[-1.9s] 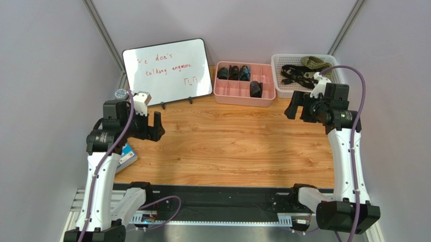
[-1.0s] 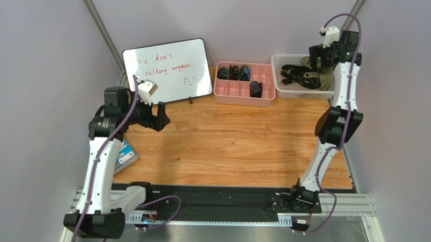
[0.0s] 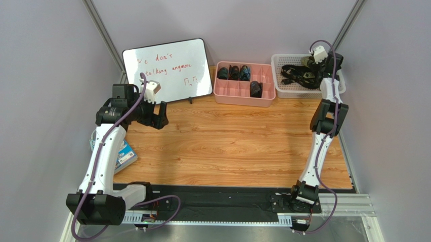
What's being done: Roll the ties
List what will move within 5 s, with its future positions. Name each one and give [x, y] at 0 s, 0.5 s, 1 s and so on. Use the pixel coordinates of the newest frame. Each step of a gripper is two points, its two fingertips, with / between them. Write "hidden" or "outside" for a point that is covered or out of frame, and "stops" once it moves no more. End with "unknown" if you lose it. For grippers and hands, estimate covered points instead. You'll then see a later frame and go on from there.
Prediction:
olive green patterned tie: [320, 70] [322, 66] [322, 58] [280, 79] [255, 128] [263, 151] [267, 156] [266, 156] [257, 148] [242, 160] [237, 166]
robot's left gripper: [151, 116]/[168, 122] [149, 117]/[166, 123] [148, 111]/[166, 119] [151, 109]/[168, 118] [159, 118]/[173, 131] [180, 136]/[186, 149] [211, 118]/[215, 129] [216, 124]/[218, 129] [199, 114]/[199, 114] [172, 141]/[172, 141] [169, 136]/[170, 145]
robot's right gripper: [322, 72]/[335, 66] [331, 62]/[331, 62] [360, 11]/[360, 11] [309, 23]/[309, 23] [262, 89]/[262, 89] [269, 136]/[269, 136] [271, 139]/[271, 139] [273, 142]/[273, 142] [273, 136]/[273, 136] [256, 170]/[255, 155] [282, 165]/[288, 149]

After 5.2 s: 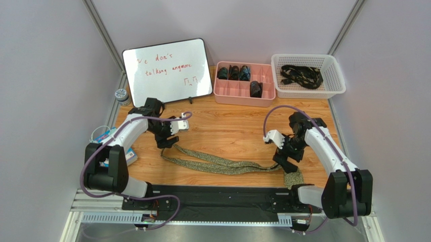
olive green patterned tie: [237, 166] [242, 158] [253, 142] [261, 147] [261, 147] [262, 148] [264, 150] stops
robot's left gripper: [169, 135]/[171, 147] [172, 138]/[172, 138] [169, 127]/[169, 127] [180, 128]/[181, 136] [185, 135]/[185, 136] [179, 139]/[179, 139] [175, 151]/[172, 164] [179, 150]/[177, 165] [175, 151]/[174, 160] [177, 146]/[177, 146] [178, 145]/[178, 145]
robot's right gripper: [287, 172]/[291, 157] [290, 150]/[290, 150] [295, 155]/[296, 150] [302, 154]/[308, 137] [281, 145]/[290, 133] [258, 141]/[266, 132] [243, 155]/[249, 141] [246, 161]/[249, 145] [245, 157]/[249, 143] [248, 157]/[251, 145] [250, 153]/[252, 145]

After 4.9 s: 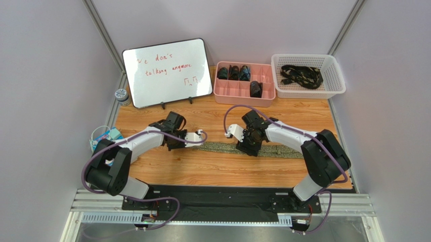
robot's left gripper: [178, 145]/[178, 145] [175, 134]/[177, 149] [171, 119]/[178, 136] [170, 131]/[170, 147] [172, 137]/[171, 146] [175, 142]/[175, 142] [189, 142]/[189, 142] [178, 132]/[182, 139] [176, 139]/[185, 138] [178, 144]/[187, 140] [182, 142]/[185, 141]
robot's right gripper: [250, 155]/[252, 146] [252, 155]/[256, 140] [241, 144]/[249, 130] [219, 139]/[224, 137] [210, 141]/[213, 141] [207, 139]/[209, 139] [206, 138]/[210, 138] [210, 144]/[213, 145] [211, 148]/[213, 147] [211, 144]/[213, 143] [201, 138]/[204, 138]

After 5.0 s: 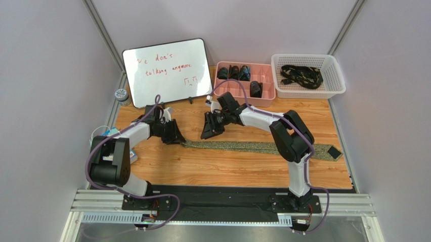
robot's left gripper: [182, 142]/[185, 141] [181, 142]/[182, 141] [181, 138]/[181, 138] [183, 136]/[183, 136] [193, 135]/[193, 135] [200, 138]/[201, 138] [203, 139]/[205, 138] [203, 140]/[203, 140] [205, 141]/[205, 141] [201, 140]/[203, 140] [188, 146]/[201, 141]
robot's right gripper: [201, 138]/[204, 138] [194, 143]/[197, 144] [194, 145]/[197, 145] [199, 138]/[202, 139] [206, 142]/[210, 144] [205, 137]/[209, 140] [205, 139]/[211, 143] [206, 140]/[211, 143] [206, 141]/[210, 144] [210, 144]/[210, 144] [210, 143]/[210, 143]

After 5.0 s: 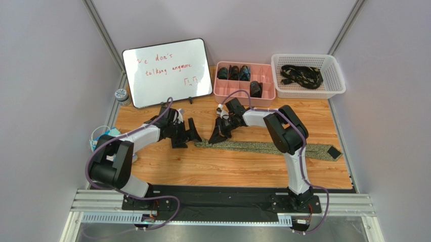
olive green patterned tie: [277, 148] [277, 148] [279, 149] [285, 149] stops
robot's left gripper: [188, 146]/[201, 141] [190, 127]/[201, 133] [199, 133]/[201, 149] [206, 139]/[205, 155] [214, 137]/[212, 152] [212, 143]/[211, 151] [212, 145]/[211, 149] [211, 144]/[211, 150] [201, 126]/[207, 136] [205, 144]/[212, 144] [209, 144]/[212, 144]
robot's right gripper: [210, 143]/[210, 143] [209, 141]/[209, 141] [212, 145]/[212, 145] [218, 145]/[218, 145] [220, 146]/[220, 146] [221, 145]/[221, 145] [219, 144]/[222, 146] [222, 147]/[222, 147] stops

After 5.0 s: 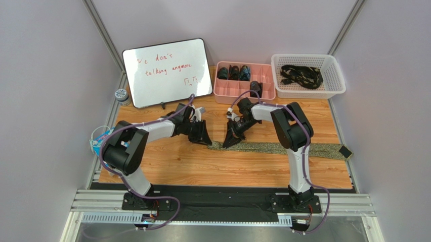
robot's left gripper: [209, 144]/[212, 144] [217, 142]/[217, 142] [224, 142]/[224, 142] [219, 143]/[219, 143] [220, 143]/[220, 143] [219, 143]/[219, 143] [219, 143]/[219, 143] [208, 143]/[216, 142] [215, 145]/[218, 144] [222, 142]/[222, 142] [224, 143]/[224, 143]
robot's right gripper: [225, 147]/[225, 147] [225, 147]/[225, 147] [225, 147]/[225, 147] [225, 146]/[226, 146] [227, 140]/[232, 143] [222, 143]/[227, 146] stops

